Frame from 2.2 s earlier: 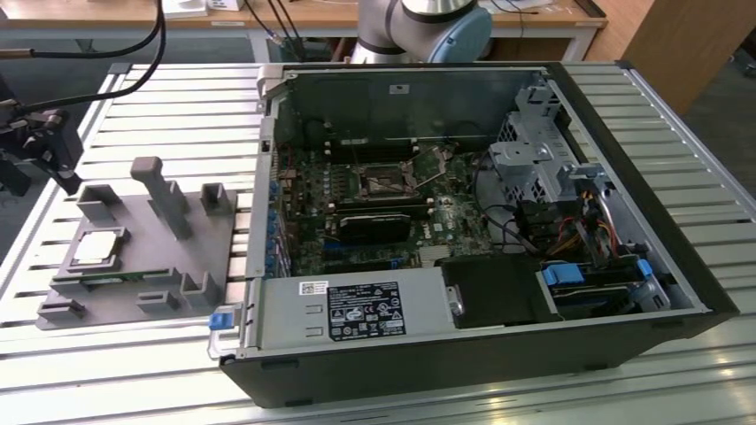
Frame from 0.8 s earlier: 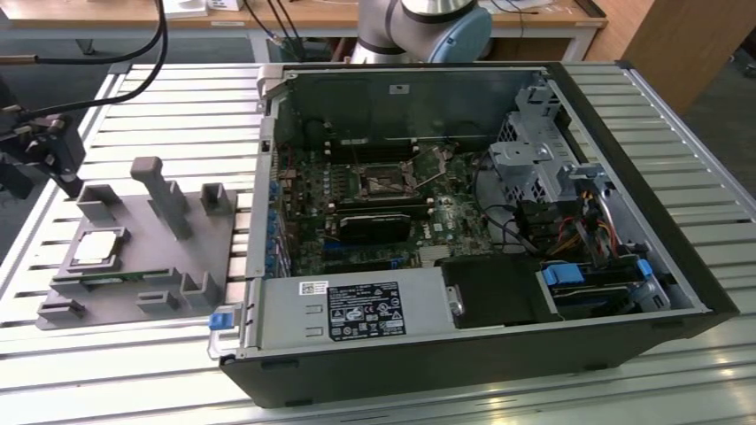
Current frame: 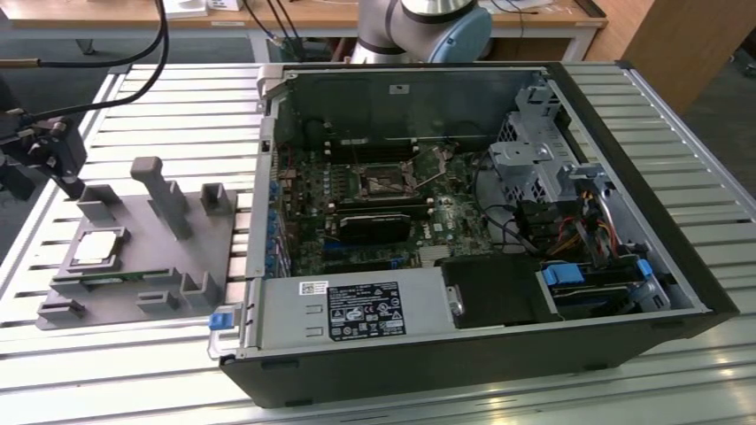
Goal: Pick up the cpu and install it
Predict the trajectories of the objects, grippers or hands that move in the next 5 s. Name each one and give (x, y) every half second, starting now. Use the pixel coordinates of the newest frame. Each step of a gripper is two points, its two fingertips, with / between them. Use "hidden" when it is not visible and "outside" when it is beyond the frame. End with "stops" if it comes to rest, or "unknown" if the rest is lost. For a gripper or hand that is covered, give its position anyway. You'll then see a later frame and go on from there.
gripper: (80, 205)/(34, 206) (81, 207)/(35, 208) (84, 210)/(38, 211) (88, 215)/(43, 216) (92, 219)/(47, 221) (98, 223)/(48, 225) (101, 228)/(51, 230) (101, 232)/(52, 235) (104, 236)/(56, 239) (107, 240)/(60, 243) (108, 241)/(61, 244)

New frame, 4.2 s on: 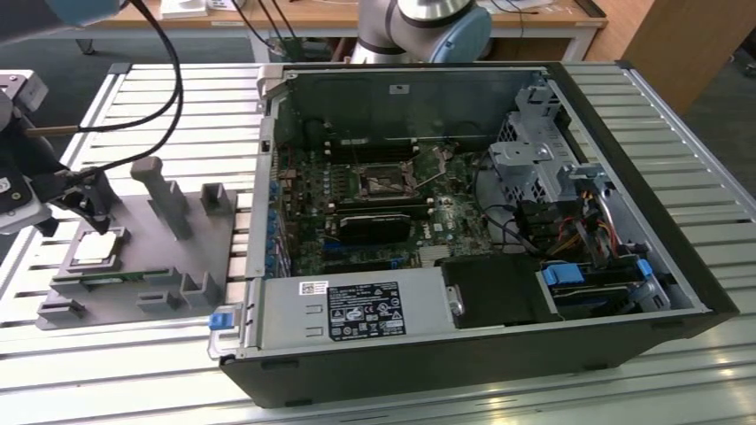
gripper: (105, 238)/(58, 240) (108, 241)/(61, 243) (108, 242)/(61, 245) (109, 245)/(62, 248) (112, 248)/(66, 251) (114, 251)/(69, 254) (115, 253)/(71, 256) (117, 254)/(72, 257) stops

